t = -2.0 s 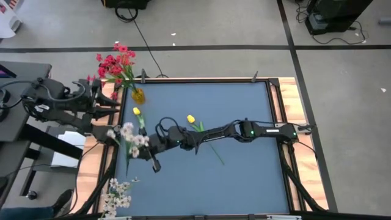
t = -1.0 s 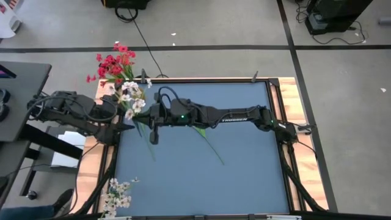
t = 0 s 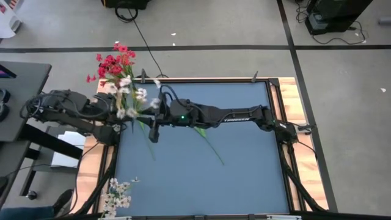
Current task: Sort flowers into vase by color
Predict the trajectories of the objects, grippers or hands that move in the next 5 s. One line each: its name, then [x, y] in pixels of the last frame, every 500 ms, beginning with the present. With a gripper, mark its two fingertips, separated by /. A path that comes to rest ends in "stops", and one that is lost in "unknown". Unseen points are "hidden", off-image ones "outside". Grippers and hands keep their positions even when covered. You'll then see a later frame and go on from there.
white blossom sprig: [131, 104] [121, 121] [111, 138] [98, 154] [100, 163] [106, 170] [110, 175] [113, 180] stops
robot's left gripper: [133, 119]/[133, 119] [119, 123]/[119, 123] [111, 155]/[111, 155] [102, 171]/[102, 171] [103, 179]/[103, 179] [107, 179]/[107, 179] [112, 182]/[107, 184] [112, 183]/[105, 185] [109, 177]/[98, 181] [106, 167]/[94, 172] [116, 134]/[109, 143]
robot's right gripper: [135, 117]/[136, 112] [146, 118]/[149, 111] [155, 123]/[159, 117] [160, 125]/[164, 120] [163, 129]/[168, 124] [165, 131]/[170, 126] [165, 132]/[170, 127] [166, 134]/[171, 129] [166, 135]/[171, 130] [166, 134]/[171, 129] [176, 126]/[182, 122]

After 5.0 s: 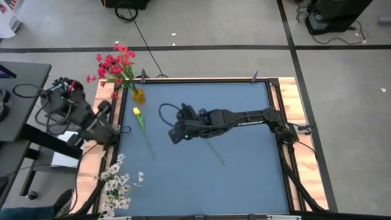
yellow tulip: [205, 137] [205, 137] [205, 137] [205, 137] [205, 137] [199, 134] [184, 125] [172, 123] [167, 124] [165, 124] [162, 123]
robot's left gripper: [116, 134]/[109, 143] [128, 119]/[126, 129] [155, 116]/[156, 125] [172, 117]/[173, 125] [173, 126]/[174, 132] [170, 128]/[172, 134] [160, 125]/[161, 132] [161, 123]/[162, 129] [162, 121]/[162, 126] [164, 119]/[164, 124] [166, 121]/[166, 121]
robot's right gripper: [176, 126]/[182, 122] [185, 120]/[191, 118] [197, 122]/[202, 119] [203, 128]/[207, 124] [204, 141]/[209, 138] [206, 140]/[206, 140] [188, 135]/[188, 135] [174, 129]/[174, 129] [168, 129]/[168, 129] stops

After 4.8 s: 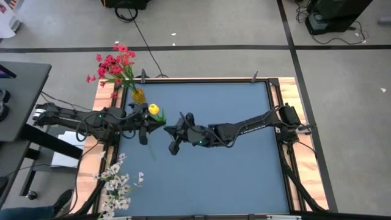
yellow tulip: [163, 123] [161, 124] [140, 130] [115, 143] [94, 152] [85, 158] [86, 168] [88, 177] [93, 186] [102, 196] [102, 196]
robot's left gripper: [166, 120]/[166, 122] [165, 123]/[165, 123] [143, 129]/[143, 129] [117, 146]/[117, 146] [100, 155]/[100, 155] [84, 162]/[83, 162] [88, 176]/[88, 176] [90, 185]/[89, 185] [93, 194]/[91, 195] [100, 194]/[93, 195] [100, 194]/[92, 196]
robot's right gripper: [165, 128]/[165, 128] [164, 130]/[166, 127] [167, 132]/[172, 129] [169, 135]/[174, 134] [170, 139]/[176, 138] [170, 140]/[176, 139] [170, 144]/[176, 143] [172, 153]/[178, 152] [172, 158]/[178, 157] [173, 162]/[179, 161] [174, 163]/[179, 162]

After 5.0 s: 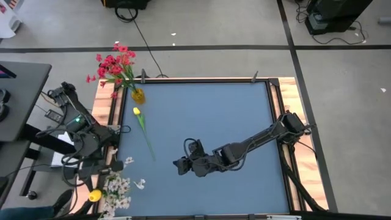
robot's left gripper: [100, 194]/[92, 196] [101, 191]/[89, 194] [99, 184]/[80, 190] [123, 119]/[115, 133] [132, 109]/[133, 119] [135, 108]/[142, 114] [143, 128]/[152, 130] [140, 130]/[149, 130] [140, 131]/[148, 130] [142, 130]/[148, 129] [144, 129]/[147, 129]
robot's right gripper: [174, 163]/[179, 162] [175, 166]/[180, 164] [175, 165]/[181, 162] [172, 151]/[178, 149] [167, 137]/[172, 135] [163, 133]/[168, 131] [172, 128]/[179, 126] [175, 130]/[182, 127] stops

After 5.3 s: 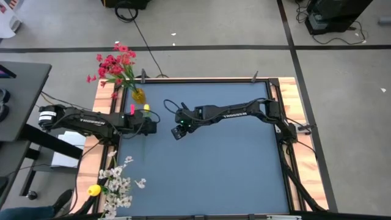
yellow tulip: [145, 130] [148, 130] [152, 125] [156, 114] [153, 107] [154, 109] [155, 111] [150, 115] [126, 128] [96, 149] [76, 156]
robot's left gripper: [146, 128]/[147, 128] [148, 128]/[149, 128] [155, 129]/[155, 129] [156, 120]/[156, 120] [154, 109]/[154, 110] [155, 109]/[156, 109] [155, 109]/[156, 111] [156, 114]/[156, 116] [141, 127]/[141, 127] [101, 150]/[101, 150] [74, 159]/[74, 159]
robot's right gripper: [178, 133]/[184, 129] [178, 135]/[184, 132] [177, 134]/[184, 132] [169, 138]/[175, 135] [149, 131]/[153, 128] [149, 127]/[151, 125] [151, 128]/[151, 128] [152, 133]/[152, 133] [154, 142]/[158, 140] [163, 152]/[169, 151] [169, 162]/[176, 162]

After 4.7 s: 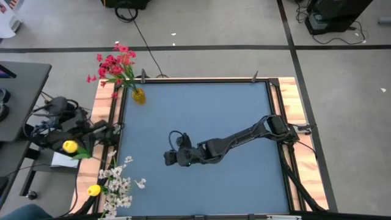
yellow tulip: [101, 193] [101, 193] [101, 193] [101, 193] [102, 193] [102, 193] [103, 193] [104, 194] [105, 194] [106, 192] [108, 187]
yellow tulip: [86, 155] [70, 158] [90, 147] [110, 159] [98, 171] [87, 184] [85, 190] [88, 192] [92, 194] [93, 193] [97, 188]
robot's left gripper: [91, 156]/[91, 156] [74, 159]/[74, 160] [93, 150]/[93, 150] [114, 159]/[114, 159] [87, 175]/[87, 175] [82, 187]/[81, 187] [88, 192]/[88, 192] [92, 195]/[90, 195] [94, 194]/[88, 195] [94, 194]/[83, 195] [88, 189]/[76, 190]
robot's right gripper: [164, 155]/[170, 154] [170, 163]/[177, 163] [170, 162]/[177, 162] [170, 162]/[177, 162] [174, 169]/[181, 168] [175, 173]/[182, 171] stops

